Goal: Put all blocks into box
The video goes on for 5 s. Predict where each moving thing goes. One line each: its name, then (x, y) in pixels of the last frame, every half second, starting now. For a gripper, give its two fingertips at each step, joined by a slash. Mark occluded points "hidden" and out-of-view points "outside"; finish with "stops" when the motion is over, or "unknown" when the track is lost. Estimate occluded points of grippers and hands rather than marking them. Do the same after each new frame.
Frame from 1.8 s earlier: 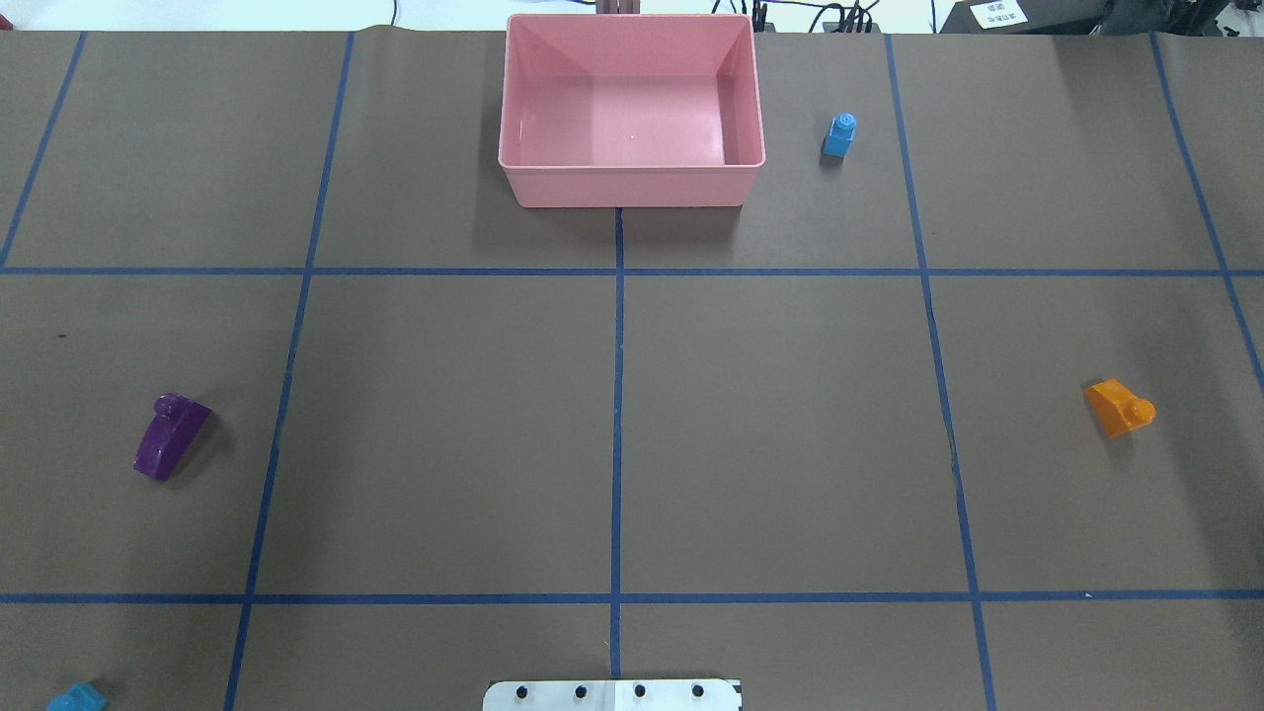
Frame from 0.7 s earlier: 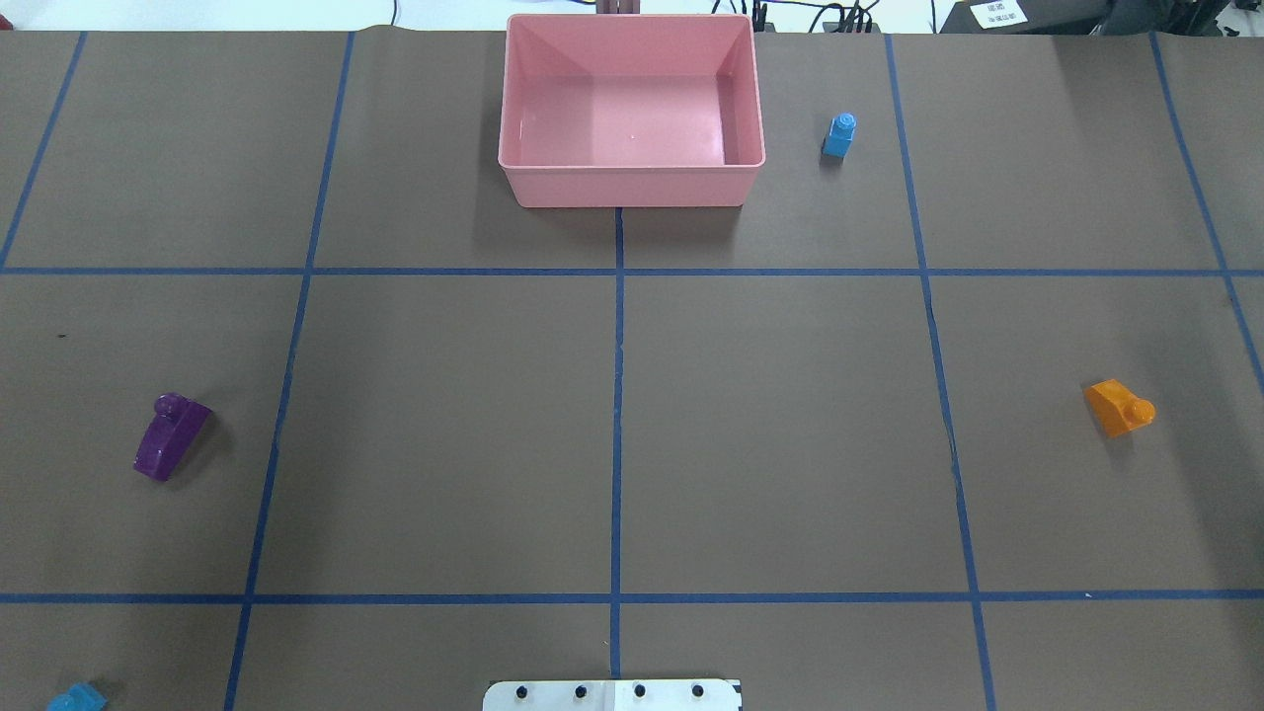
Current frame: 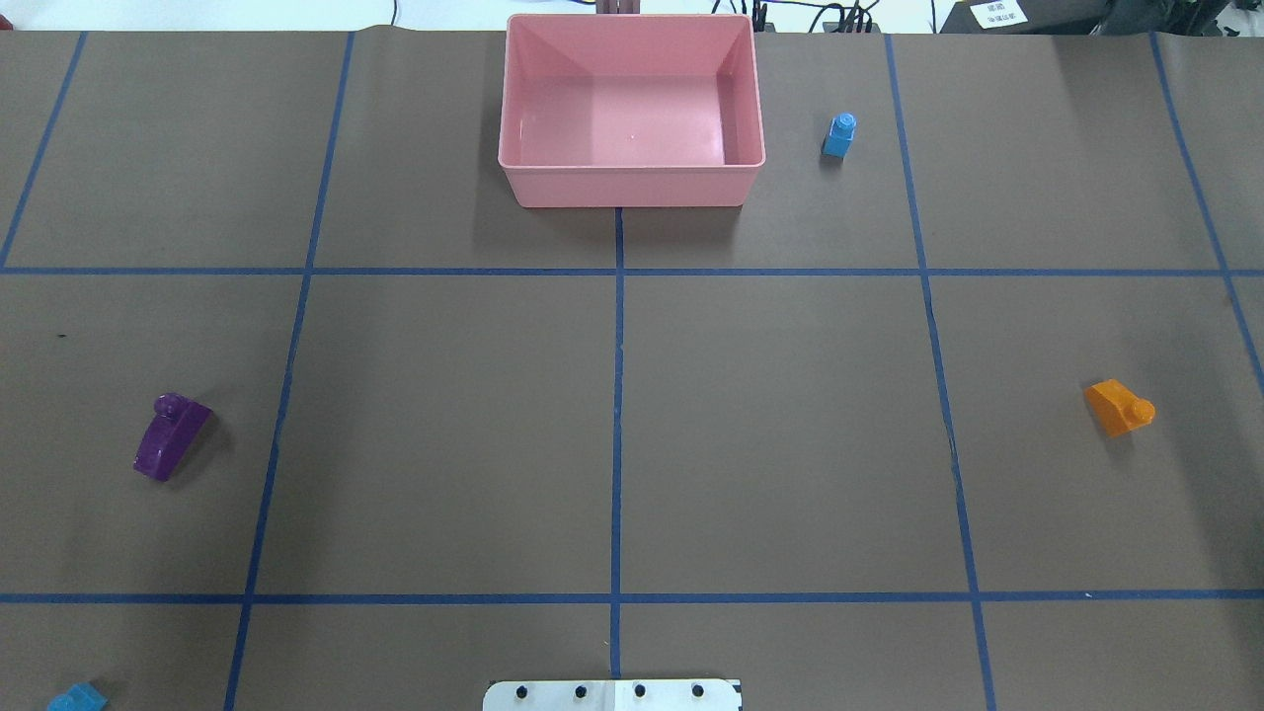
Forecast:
robot's left gripper: outside outside outside outside outside outside outside outside outside outside (15, 438)/(77, 478)

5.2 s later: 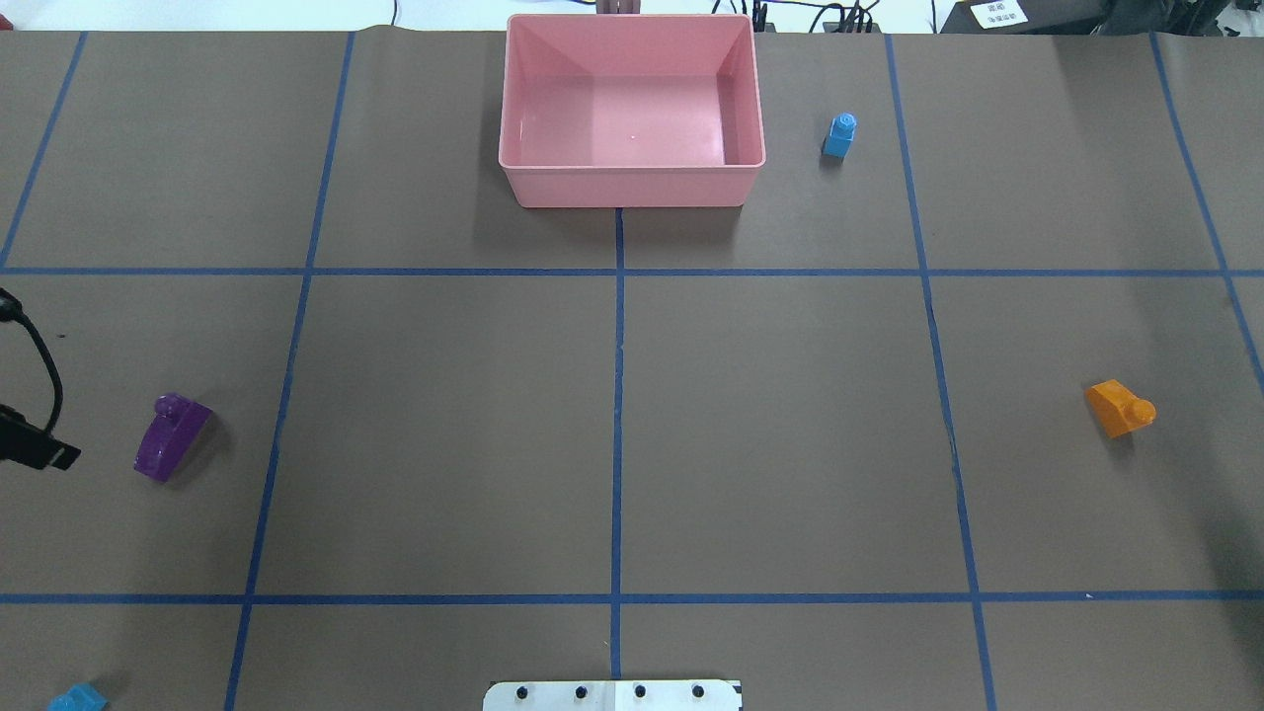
green block: hidden (1049, 182) (927, 147) (788, 108) (695, 90) (683, 109) (658, 139) (638, 142) stops
long blue block: (77, 699) (77, 699) (77, 699) (77, 699) (77, 699) (77, 699) (76, 699) (74, 698) (95, 635) (171, 492) (322, 334)
robot's left gripper: (14, 474)/(74, 519) outside/(50, 616) (12, 625)/(64, 680) (14, 658)/outside (1, 680)/outside outside outside outside (55, 693)/(77, 709) (146, 485)/(172, 496) (315, 285)/(346, 288)
robot's right gripper: (1214, 345)/(1240, 347) (1000, 163)/(1028, 170) (811, 71)/(839, 81) (713, 65)/(738, 75) (682, 90)/(706, 100) (674, 99)/(701, 109) (658, 58)/(724, 87) (710, 38)/(777, 73) (807, 68)/(872, 103) (899, 138)/(962, 165) (998, 208)/(1061, 224)

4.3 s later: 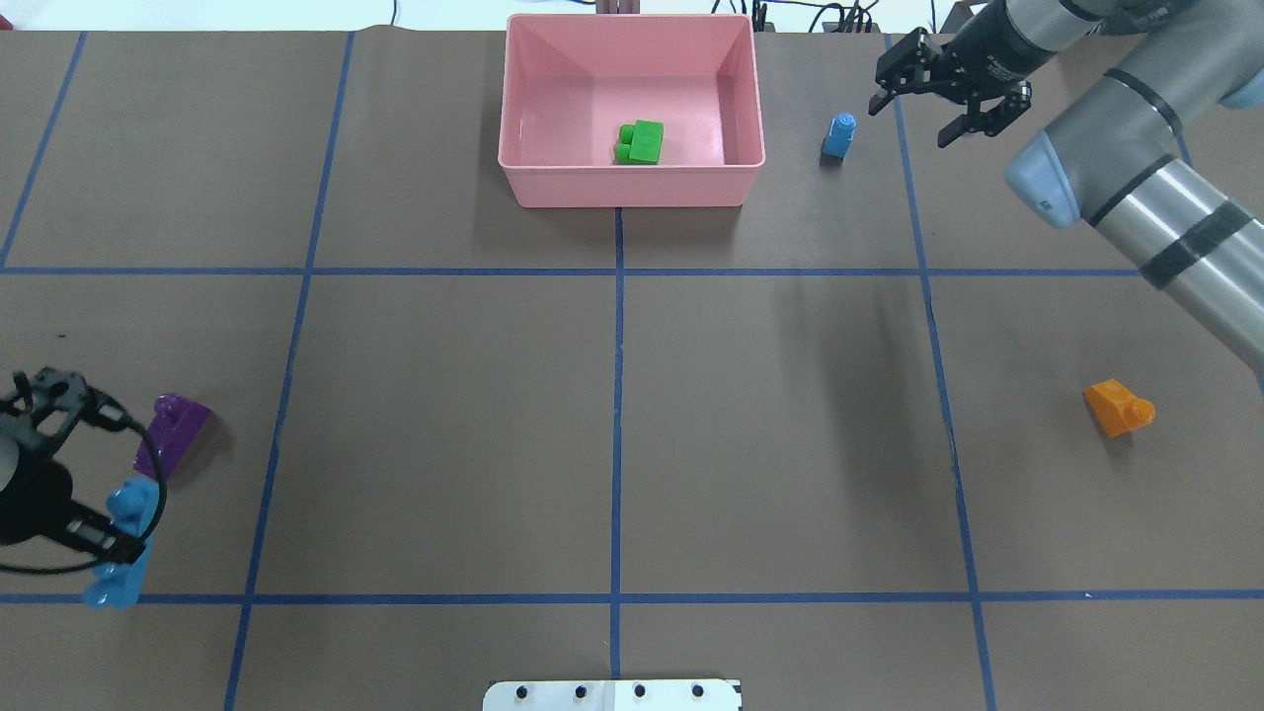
long blue block: (122, 543) (274, 385) (425, 226) (576, 68) (584, 88) (581, 115) stops
orange block: (1118, 407) (1118, 407) (1118, 407) (1118, 407) (1118, 407) (1118, 407) (1118, 407) (1118, 407) (1117, 404) (1035, 326) (899, 199)
robot's left gripper: (108, 556)/(133, 569) (252, 344)/(282, 349) (455, 166)/(485, 164) (561, 48)/(589, 41) (550, 15)/(579, 8) (523, 11)/outside (525, 15)/outside (534, 28)/(608, 9) (536, 33)/(610, 14) (489, 56)/(563, 42) (326, 151)/(400, 164)
robot's right gripper: (870, 113)/(933, 142) (969, 190)/(1032, 211) (1045, 249)/(1106, 252) (1067, 297)/(1127, 292) (1061, 342)/(1121, 334) (1054, 367)/(1117, 358) (1061, 394)/(1125, 385) (1084, 421)/(1147, 411) (1104, 428)/(1128, 424) (1072, 347)/(1097, 345) (896, 163)/(924, 164)

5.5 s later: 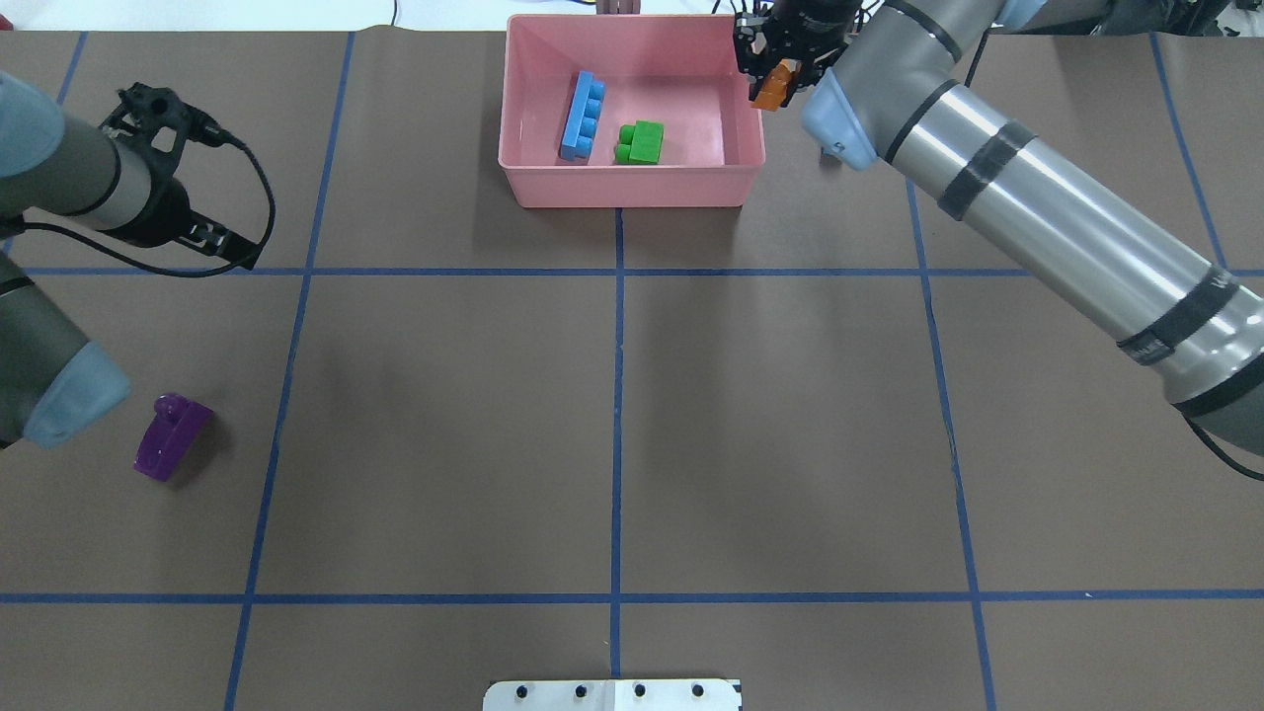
orange block: (774, 81) (741, 103) (708, 125) (681, 142) stops
purple block: (170, 436) (170, 436) (170, 436) (171, 436) (175, 434) (180, 431) (301, 312) (476, 138) (505, 136) (534, 133) (539, 136)
robot's left gripper: (185, 225)/(255, 255) (87, 295)/(157, 332) (92, 360)/(157, 397) (134, 405)/(192, 443) (154, 417)/(194, 444) (181, 417)/(203, 430) (306, 289)/(333, 297) (461, 128)/(490, 129) (508, 53)/(536, 51) (518, 43)/(554, 41) (516, 27)/(590, 20)
robot's right gripper: (754, 98)/(781, 103) (688, 97)/(713, 103) (658, 99)/(710, 113) (648, 82)/(717, 100) (653, 78)/(722, 97) (679, 71)/(747, 92) (817, 83)/(883, 98) (858, 89)/(925, 94) (839, 88)/(904, 90) (823, 109)/(888, 111) (815, 127)/(877, 133)

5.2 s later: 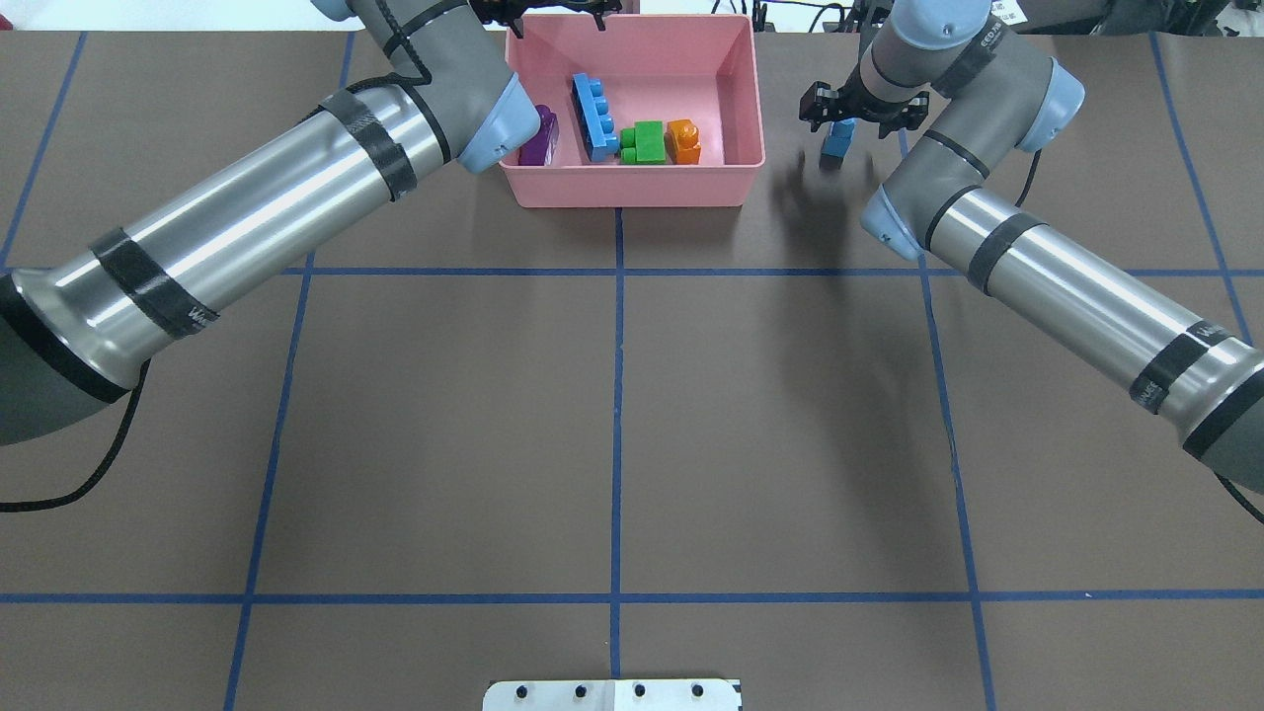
small blue block: (839, 134) (841, 130) (845, 99) (786, 35) (721, 67) hidden hidden hidden hidden hidden hidden
robot's left gripper: (518, 28)/(593, 21) (519, 31)/(594, 25) (492, 20)/(569, 12) (297, 23)/(381, 37) (35, 44)/(123, 73) outside outside outside outside outside outside
robot's right gripper: (813, 129)/(874, 134) (823, 136)/(852, 139) (829, 96)/(852, 99) (761, 34)/(786, 40) (683, 94)/(709, 101) (669, 107)/(733, 125) (809, 135)/(882, 149) (1065, 199)/(1140, 199) outside outside outside

